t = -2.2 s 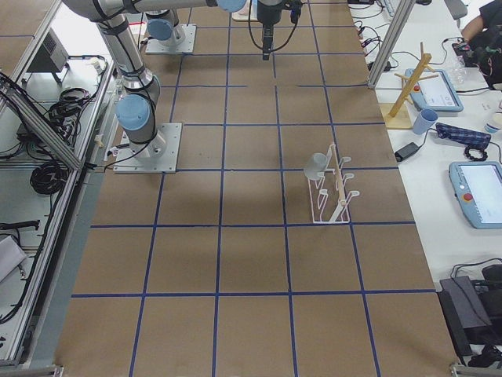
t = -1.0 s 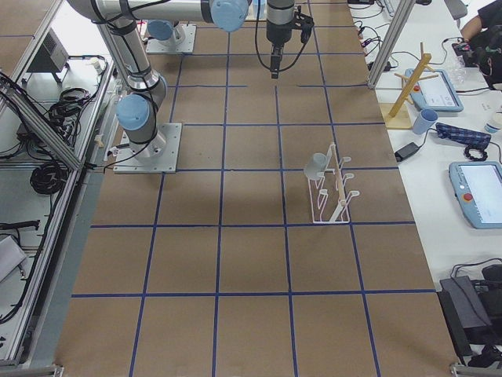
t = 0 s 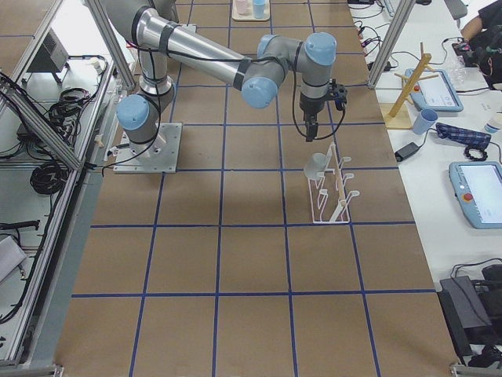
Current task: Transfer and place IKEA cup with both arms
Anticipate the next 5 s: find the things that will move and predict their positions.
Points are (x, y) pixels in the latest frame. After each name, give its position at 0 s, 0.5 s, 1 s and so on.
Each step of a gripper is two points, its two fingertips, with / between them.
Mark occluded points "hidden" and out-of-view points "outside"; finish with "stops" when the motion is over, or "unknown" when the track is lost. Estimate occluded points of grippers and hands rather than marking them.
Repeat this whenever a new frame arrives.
pale grey cup: (315, 166) (315, 166) (315, 166) (315, 166) (315, 166) (315, 166) (315, 165) (315, 164) (315, 159) (315, 152) (308, 122)
robot's right gripper: (306, 120)/(309, 139) (309, 138)/(313, 157) (311, 144)/(317, 164) (313, 147)/(319, 167) (314, 150)/(319, 169) (315, 151)/(321, 170) (316, 153)/(322, 171) (317, 155)/(321, 169) (319, 155)/(323, 168) (319, 142)/(324, 156) (310, 116)/(315, 130)

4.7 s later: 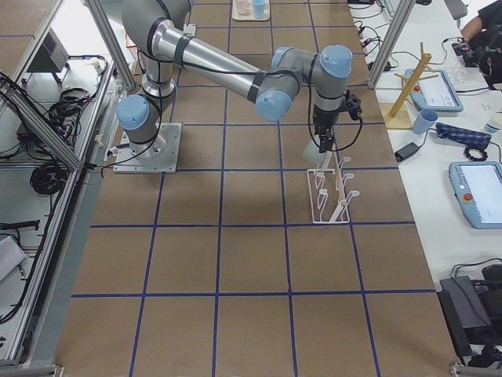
pale grey cup: (315, 149) (303, 104) hidden hidden hidden hidden hidden hidden hidden hidden hidden
robot's right gripper: (317, 135)/(321, 148) (305, 94)/(309, 109) (298, 32)/(299, 51) outside/(298, 1) outside/(296, 2) outside outside stops

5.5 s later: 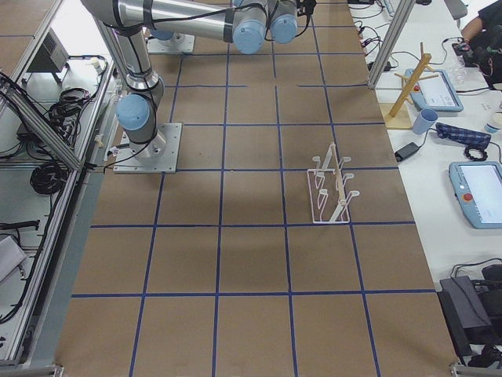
robot's right gripper: outside outside/(288, 3) (291, 8)/(287, 35) (277, 36)/(271, 61) (268, 55)/(262, 75) (262, 59)/(257, 75) (252, 58)/(248, 74) (252, 57)/(249, 73) (255, 55)/(252, 72) stops

